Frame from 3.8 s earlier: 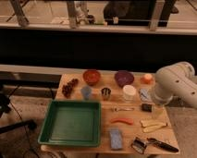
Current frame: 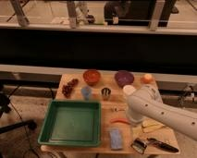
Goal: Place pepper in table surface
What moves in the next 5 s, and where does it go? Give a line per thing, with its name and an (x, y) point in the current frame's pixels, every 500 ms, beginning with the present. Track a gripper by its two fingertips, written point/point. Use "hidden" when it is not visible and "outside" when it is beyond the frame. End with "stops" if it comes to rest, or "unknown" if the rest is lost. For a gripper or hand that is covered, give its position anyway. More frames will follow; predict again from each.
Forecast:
robot's right gripper: (134, 135)/(124, 113) (133, 138)/(123, 117) (132, 138)/(123, 116) (130, 135)/(121, 114) (129, 131)/(120, 111) (128, 129)/(120, 109) (128, 132)/(120, 113) (128, 133)/(121, 113) (128, 132)/(121, 112) (126, 131)/(120, 111) (126, 127)/(121, 112)

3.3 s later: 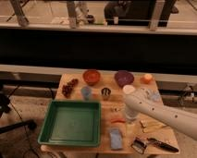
robot's right gripper: (128, 132)/(120, 113) (128, 133)/(121, 113) (127, 131)/(120, 112) (126, 129)/(120, 111) (125, 123)/(123, 115) (125, 119)/(125, 118) (127, 117)/(126, 116) (127, 116)/(127, 115) (127, 116)/(127, 115) (127, 116)/(127, 115) (126, 116)/(125, 115)

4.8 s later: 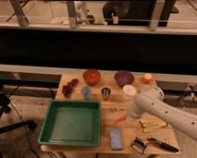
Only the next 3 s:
robot's right gripper: (126, 116)/(126, 115) (126, 116)/(125, 115) (125, 115)/(125, 113) (126, 115)/(125, 112) (128, 122)/(124, 108) (128, 126)/(123, 106) (128, 126)/(122, 106)

